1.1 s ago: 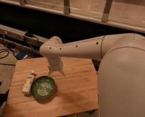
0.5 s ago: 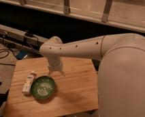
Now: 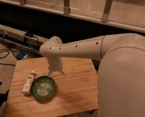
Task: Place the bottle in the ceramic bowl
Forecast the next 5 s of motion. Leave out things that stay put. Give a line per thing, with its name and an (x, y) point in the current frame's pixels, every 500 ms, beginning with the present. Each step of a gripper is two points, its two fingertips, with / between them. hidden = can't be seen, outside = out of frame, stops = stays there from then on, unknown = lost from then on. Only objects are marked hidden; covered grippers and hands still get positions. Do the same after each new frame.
robot's right gripper: (50, 77)/(65, 75) (50, 77)/(65, 75) (50, 74)/(64, 73) (42, 68)/(55, 67) (39, 67)/(52, 65) (38, 66)/(51, 64) (34, 68)/(47, 64) (30, 71)/(42, 67) (29, 71)/(42, 68) (26, 77)/(39, 72) (25, 80)/(38, 76)

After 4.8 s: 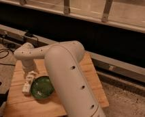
small white bottle: (29, 84) (29, 84) (26, 86) (27, 86) (27, 85) (26, 78) (36, 74) (43, 79) (41, 81) (40, 82) (41, 82)
robot's right gripper: (26, 79)/(38, 74) (22, 81)/(35, 76) (21, 84)/(34, 79) (27, 83)/(33, 80) (28, 80)/(29, 80) (27, 73)/(28, 73) (37, 68)/(38, 68) (44, 71)/(45, 71) (41, 75)/(43, 74) (36, 76)/(47, 73) (33, 77)/(49, 72)

